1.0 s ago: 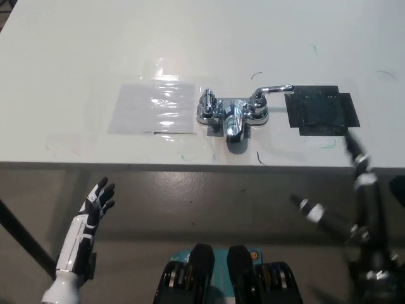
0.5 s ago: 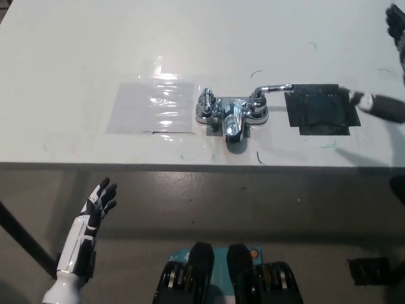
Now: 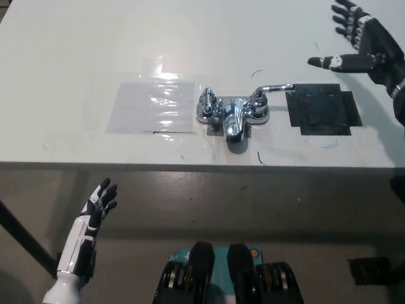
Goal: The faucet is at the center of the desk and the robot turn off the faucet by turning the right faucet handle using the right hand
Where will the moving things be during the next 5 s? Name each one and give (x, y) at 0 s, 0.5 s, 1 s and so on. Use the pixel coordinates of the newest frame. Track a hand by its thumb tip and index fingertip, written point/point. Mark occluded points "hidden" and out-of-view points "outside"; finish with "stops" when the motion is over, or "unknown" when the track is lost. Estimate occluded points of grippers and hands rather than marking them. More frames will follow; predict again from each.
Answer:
chrome faucet handle: (270, 92) (270, 92) (270, 92) (270, 92) (263, 94) (257, 97) (256, 100) (254, 100) (254, 101) hidden (259, 102)
left robot hand: (99, 189)/(108, 179) (102, 189)/(111, 179) (103, 186)/(113, 176) (104, 186)/(113, 175) (104, 186)/(113, 175) (104, 186)/(113, 175) (104, 186)/(113, 175) (104, 186)/(113, 175) (103, 185)/(113, 175) (102, 180)/(112, 170) (104, 180)/(113, 170)
right robot hand: (308, 61)/(335, 0) (270, 71)/(280, 17) (254, 115)/(259, 64) (252, 116)/(260, 65) (251, 109)/(249, 62) (236, 116)/(244, 65) (231, 118)/(251, 65) (217, 101)/(261, 58) (197, 89)/(254, 46) (224, 68)/(295, 21) (299, 48)/(397, 0)

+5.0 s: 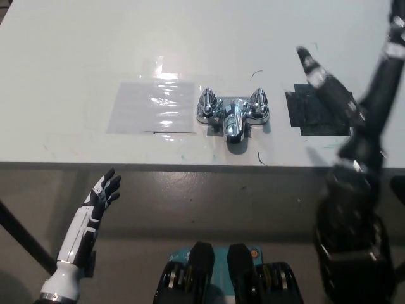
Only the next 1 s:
right robot hand: (299, 48)/(397, 0) (297, 201)/(366, 132) (287, 240)/(338, 179)

